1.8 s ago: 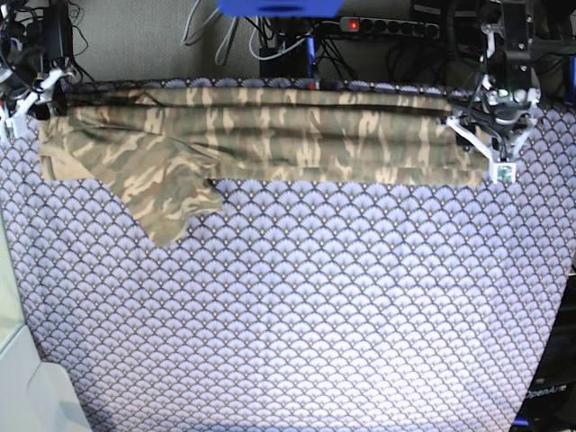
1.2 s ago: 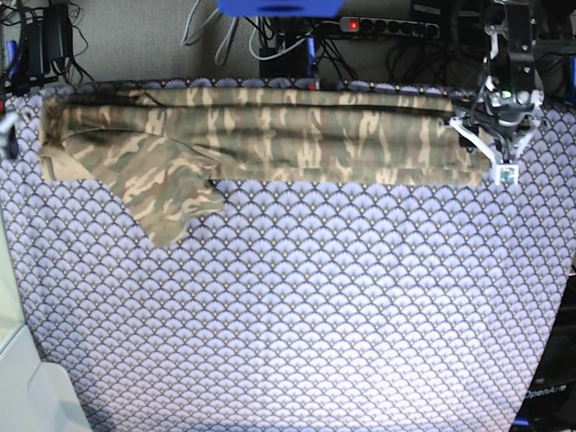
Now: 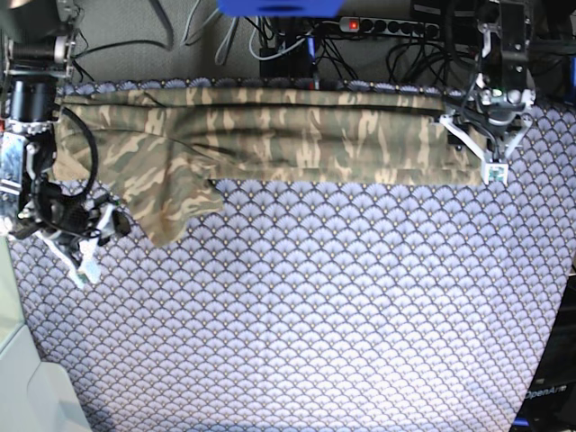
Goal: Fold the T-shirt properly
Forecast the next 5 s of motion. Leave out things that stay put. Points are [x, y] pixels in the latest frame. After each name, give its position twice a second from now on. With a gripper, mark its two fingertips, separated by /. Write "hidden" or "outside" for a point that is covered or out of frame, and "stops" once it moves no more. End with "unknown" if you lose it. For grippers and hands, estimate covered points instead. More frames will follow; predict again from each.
camouflage T-shirt: [247, 146] [247, 146] [247, 146] [246, 146] [249, 143] [255, 138] [259, 136] stops
robot's right gripper: [127, 229]/[110, 237] [145, 218]/[127, 225] [159, 209]/[142, 216] [145, 209]/[143, 210] [106, 188]/[105, 188] [86, 152]/[84, 152] [96, 131]/[94, 132] [96, 115]/[87, 117] [95, 120]/[80, 124] [85, 124]/[68, 129] [87, 123]/[69, 128]

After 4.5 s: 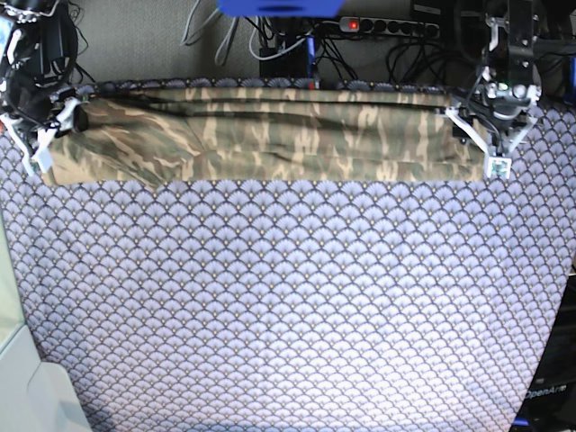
camouflage T-shirt: [259, 136] [259, 136] [259, 138] [258, 138] [257, 138] [257, 139] [258, 140] [259, 140] [257, 138] [255, 135] [234, 135]
robot's left gripper: [488, 142]/[461, 139] [490, 144]/[451, 136] [471, 147]/[449, 143] [459, 147]/[456, 146] [463, 162]/[460, 161] [475, 158]/[471, 157] [489, 148]/[458, 145] [478, 152]/[448, 150] [462, 154]/[446, 151] [447, 138]/[443, 136] [390, 175]/[386, 173]

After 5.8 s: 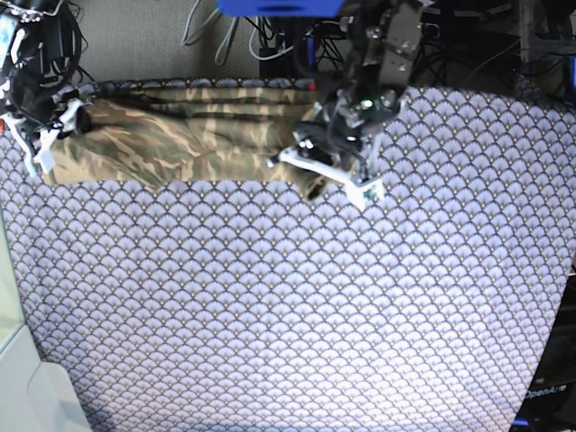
robot's left gripper: [311, 160]/[306, 161] [246, 157]/[241, 158] [201, 153]/[196, 153] [201, 151]/[197, 151] [208, 149]/[177, 152] [236, 163]/[208, 164] [297, 144]/[296, 144] [333, 149]/[332, 149] [340, 152]/[339, 152] stops
robot's right gripper: [89, 125]/[71, 129] [92, 125]/[74, 130] [92, 125]/[74, 130] [92, 124]/[74, 129] [92, 124]/[74, 129] [92, 124]/[74, 129] [89, 125]/[71, 130] [45, 149]/[26, 154] [54, 143]/[31, 142] [52, 149]/[29, 147] [54, 153]/[31, 152]

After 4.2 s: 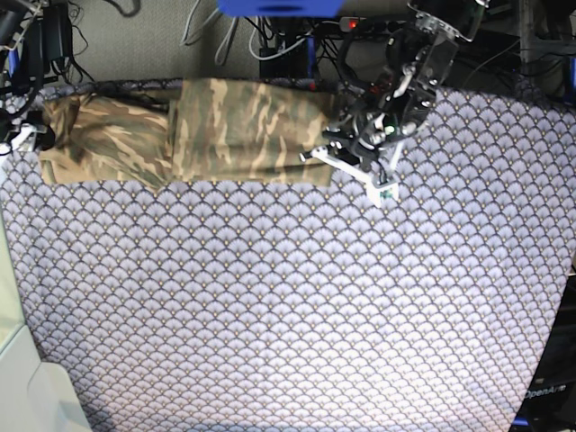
robot's right gripper: [52, 143]/[29, 142] [55, 149]/[32, 148] [58, 156]/[35, 155] [53, 151]/[32, 148] [76, 140]/[51, 141] [79, 142]/[57, 143] [79, 143]/[59, 145] [86, 142]/[66, 144] [94, 133]/[75, 135] [94, 135]/[74, 137] [87, 134]/[85, 135]

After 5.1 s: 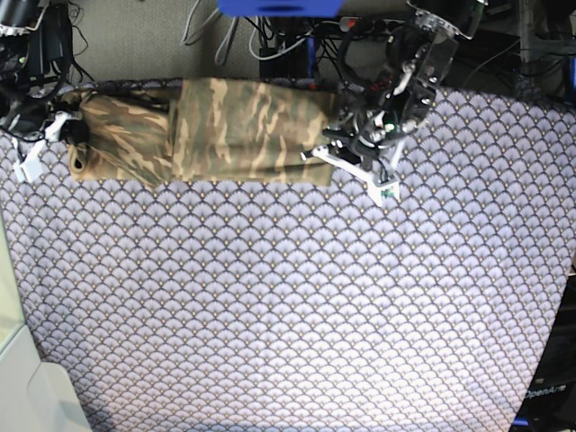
camouflage T-shirt: [203, 134] [205, 134] [220, 134] [234, 134] [252, 134] [263, 132] stops
robot's left gripper: [342, 152]/[340, 152] [341, 151]/[340, 151] [342, 151]/[340, 151] [350, 145]/[348, 146] [374, 143]/[373, 144] [375, 148]/[374, 148] [373, 149]/[372, 149] [386, 129]/[385, 129] [419, 122]/[418, 122] [419, 117]/[418, 118] [420, 115]/[419, 116]
robot's right gripper: [87, 134]/[85, 135] [98, 147]/[96, 148] [124, 148]/[121, 149] [182, 146]/[180, 148] [233, 157]/[230, 159] [287, 133]/[285, 136] [315, 130]/[313, 133] [319, 131]/[313, 140] [333, 131]/[314, 161] [265, 158]/[249, 184] [249, 146]/[242, 155]

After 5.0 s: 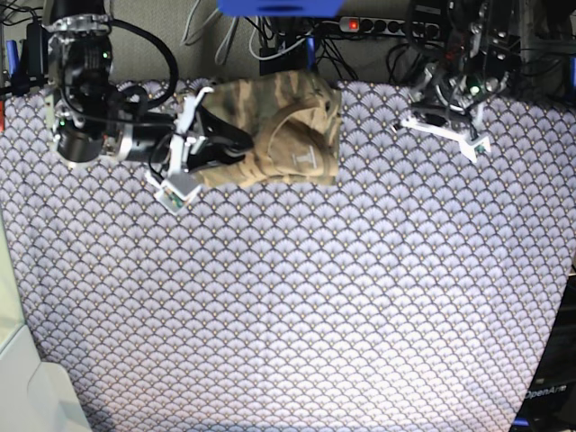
camouflage T-shirt: [265, 131] [265, 131] [265, 131] [265, 131] [265, 131] [265, 131] [265, 131] [265, 131] [265, 131] [267, 146] [274, 148]
robot's left gripper: [420, 117]/[419, 117] [421, 114]/[420, 115] [420, 109]/[419, 110] [421, 110]/[420, 110] [421, 110]/[420, 111] [416, 113]/[415, 114] [390, 69]/[389, 69] [331, 68]/[330, 68] [319, 79]/[318, 79] [319, 107]/[318, 107] [324, 121]/[323, 122]
robot's right gripper: [248, 145]/[241, 154] [274, 144]/[268, 150] [302, 152]/[297, 158] [320, 156]/[315, 164] [327, 152]/[321, 159] [294, 169]/[290, 176] [199, 191]/[198, 192] [161, 161]/[160, 162] [177, 144]/[176, 145] [202, 113]/[201, 114] [222, 97]/[221, 98]

